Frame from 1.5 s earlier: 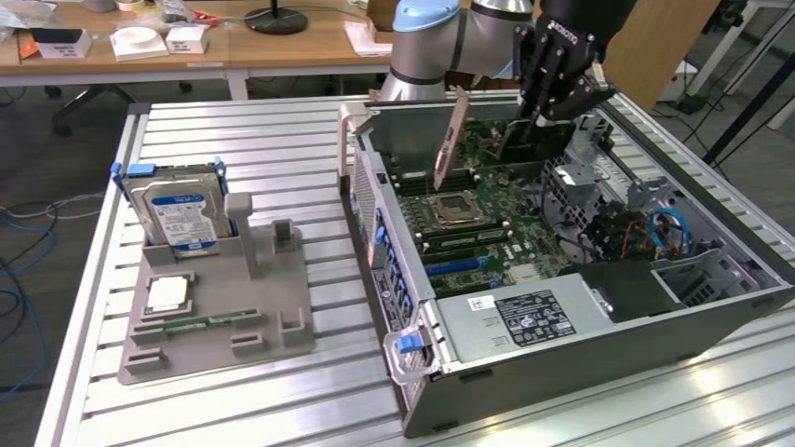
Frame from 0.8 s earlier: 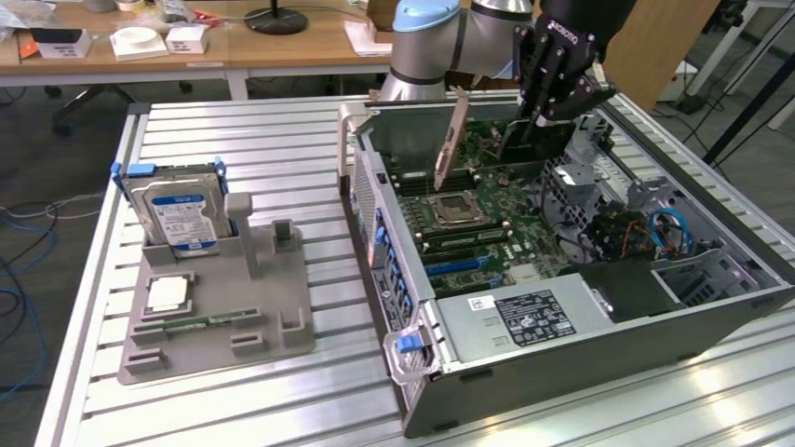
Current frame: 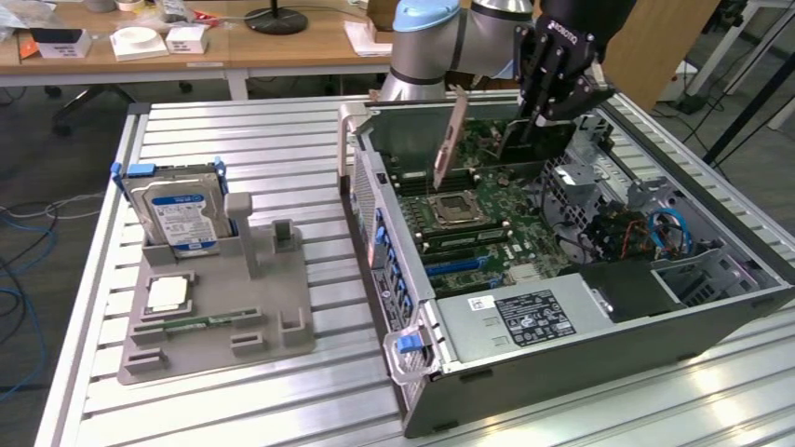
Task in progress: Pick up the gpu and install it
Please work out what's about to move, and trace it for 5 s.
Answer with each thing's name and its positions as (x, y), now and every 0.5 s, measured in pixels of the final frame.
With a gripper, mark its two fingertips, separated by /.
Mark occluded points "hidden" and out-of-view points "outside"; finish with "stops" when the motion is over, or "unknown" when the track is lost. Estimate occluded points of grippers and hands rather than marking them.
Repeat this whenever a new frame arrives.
graphics card with metal bracket: (509, 142) (508, 144) (507, 146) (507, 148) (506, 150) (505, 151) (505, 153) (504, 155) stops
gripper: (526, 158)/(534, 168) (524, 162)/(531, 172) (523, 163)/(530, 174) (522, 166)/(529, 177) (521, 169)/(527, 179) (521, 169)/(527, 179) (520, 169)/(527, 180) (520, 170)/(527, 181) (520, 171)/(526, 181) (518, 173)/(525, 184) (517, 177)/(523, 187)

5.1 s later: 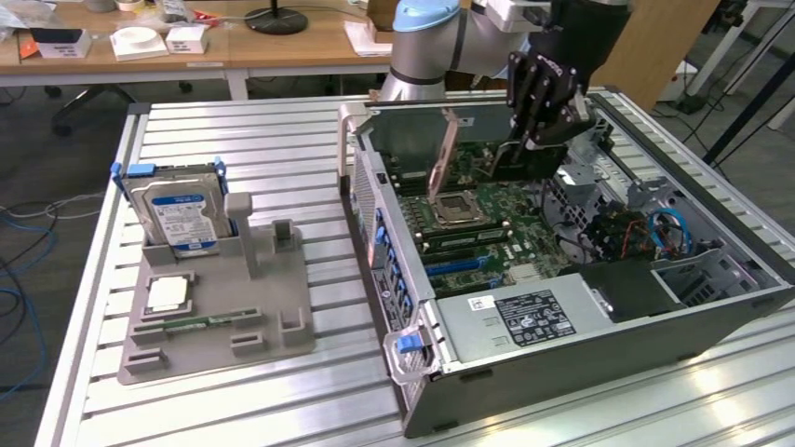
graphics card with metal bracket: (502, 160) (502, 162) (502, 163) (502, 164) (502, 166) (501, 168) (501, 172) (500, 175) (499, 179) (497, 184) (495, 189)
gripper: (516, 177)/(523, 188) (515, 179)/(522, 190) (515, 180)/(521, 191) (515, 180)/(521, 191) (516, 181)/(522, 192) (517, 185)/(523, 196) (516, 189)/(522, 200) (515, 193)/(520, 204) (514, 197)/(520, 208) (513, 202)/(519, 213) (512, 208)/(517, 219)

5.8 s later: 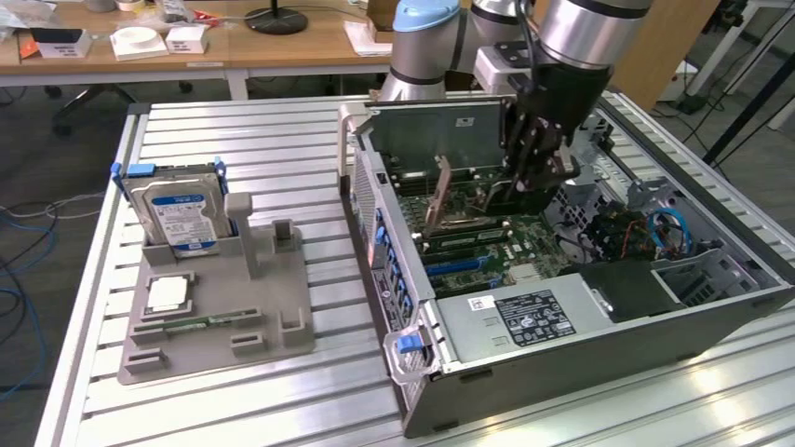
graphics card with metal bracket: (491, 196) (487, 202) (484, 206) (482, 210) (481, 211) (480, 213) (479, 214) (477, 217) (474, 220) (471, 223) (468, 225)
gripper: (505, 215)/(511, 226) (500, 220)/(505, 231) (497, 225)/(502, 236) (494, 230)/(499, 241) (492, 231)/(497, 242) (492, 232)/(497, 243) (490, 233)/(495, 244) (487, 236)/(492, 247) (483, 239)/(488, 250) (480, 242)/(484, 253) (476, 244)/(481, 255)

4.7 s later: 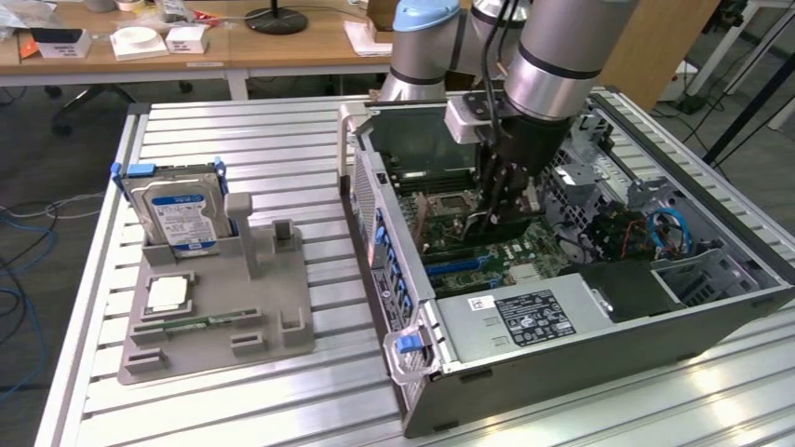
graphics card with metal bracket: (470, 223) (466, 227) (463, 230) (461, 232) (460, 235) (456, 238) stops
gripper: (479, 243)/(483, 254) (474, 246)/(479, 257) (471, 248)/(475, 260) (469, 251)/(473, 262) (466, 253)/(471, 264) (463, 256)/(467, 267) stops

